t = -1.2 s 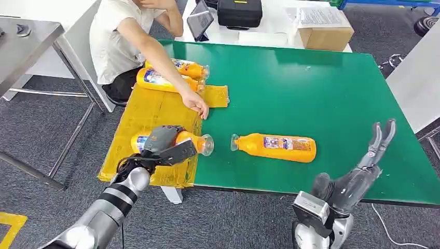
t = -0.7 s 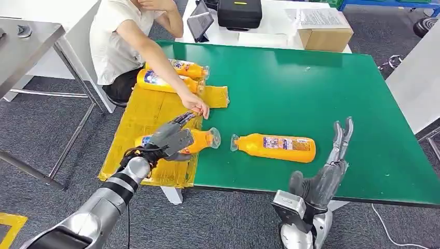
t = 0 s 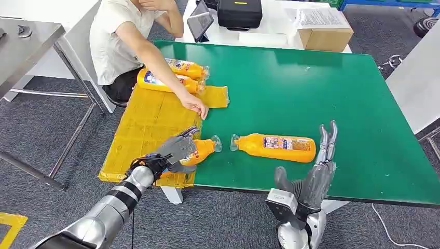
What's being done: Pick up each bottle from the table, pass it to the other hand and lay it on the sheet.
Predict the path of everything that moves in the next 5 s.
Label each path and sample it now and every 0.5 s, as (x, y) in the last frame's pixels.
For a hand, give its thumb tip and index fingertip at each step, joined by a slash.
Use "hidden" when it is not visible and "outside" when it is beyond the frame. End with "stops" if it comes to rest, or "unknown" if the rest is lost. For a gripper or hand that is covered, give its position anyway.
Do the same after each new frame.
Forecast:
orange juice bottle: (179, 155) (177, 154) (177, 154) (178, 153) (164, 110) (162, 97) stops
orange juice bottle: (276, 147) (276, 147) (276, 147) (276, 147) (276, 147) (276, 147) (276, 146) (277, 143) (278, 141) (278, 136) (272, 135)
left robot hand: (196, 167)/(198, 129) (202, 164)/(201, 123) (219, 147)/(198, 100) (224, 166)/(203, 113) (237, 182)/(218, 128) (243, 186)/(225, 131) (248, 189)/(231, 133) (251, 192)/(237, 136) (254, 195)/(242, 139) (256, 194)/(244, 139) (224, 172)/(202, 131)
right robot hand: (280, 167)/(334, 121) (265, 159)/(329, 122) (269, 159)/(329, 125) (281, 177)/(300, 144) (317, 175)/(336, 142) (309, 173)/(325, 140) (299, 168)/(313, 136) (296, 163)/(309, 135) (293, 158)/(305, 134) (288, 152)/(301, 134) (274, 161)/(289, 139)
human hand on the left: (202, 109)/(204, 120) (201, 109)/(203, 120) (197, 112)/(196, 124) (175, 143)/(169, 158) (166, 102)/(163, 116) (158, 105)/(156, 116) (148, 125)/(145, 134) stops

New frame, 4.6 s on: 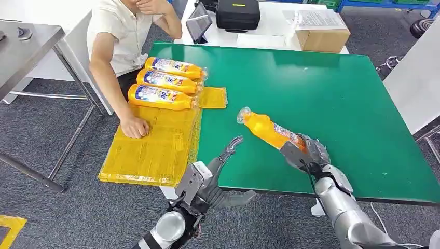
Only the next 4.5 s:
orange juice bottle: (277, 135) (270, 135) (214, 140) (207, 142) (203, 144) (205, 145) (187, 142) (164, 138) (162, 136) (188, 138)
left robot hand: (255, 193)/(243, 138) (216, 166)/(192, 129) (214, 163)/(192, 132) (210, 158)/(184, 130) (210, 155)/(181, 131) (218, 156)/(186, 134) (197, 148)/(169, 130) (168, 138)/(146, 125) (164, 138)/(155, 122) (189, 149)/(200, 123)
right robot hand: (287, 151)/(300, 135) (270, 163)/(286, 140) (221, 171)/(232, 138) (208, 174)/(224, 143) (202, 176)/(221, 147) (204, 178)/(222, 149) (213, 178)/(239, 144) (223, 179)/(260, 137) (234, 175)/(281, 131) (243, 168)/(298, 127)
human hand on the left: (148, 125)/(145, 133) (150, 125)/(146, 133) (149, 125)/(146, 133) (141, 123)/(138, 132) (134, 122)/(130, 132) (127, 120)/(122, 133) (123, 122)/(118, 134) (120, 124)/(115, 136) (120, 124)/(115, 136) (123, 120)/(120, 133)

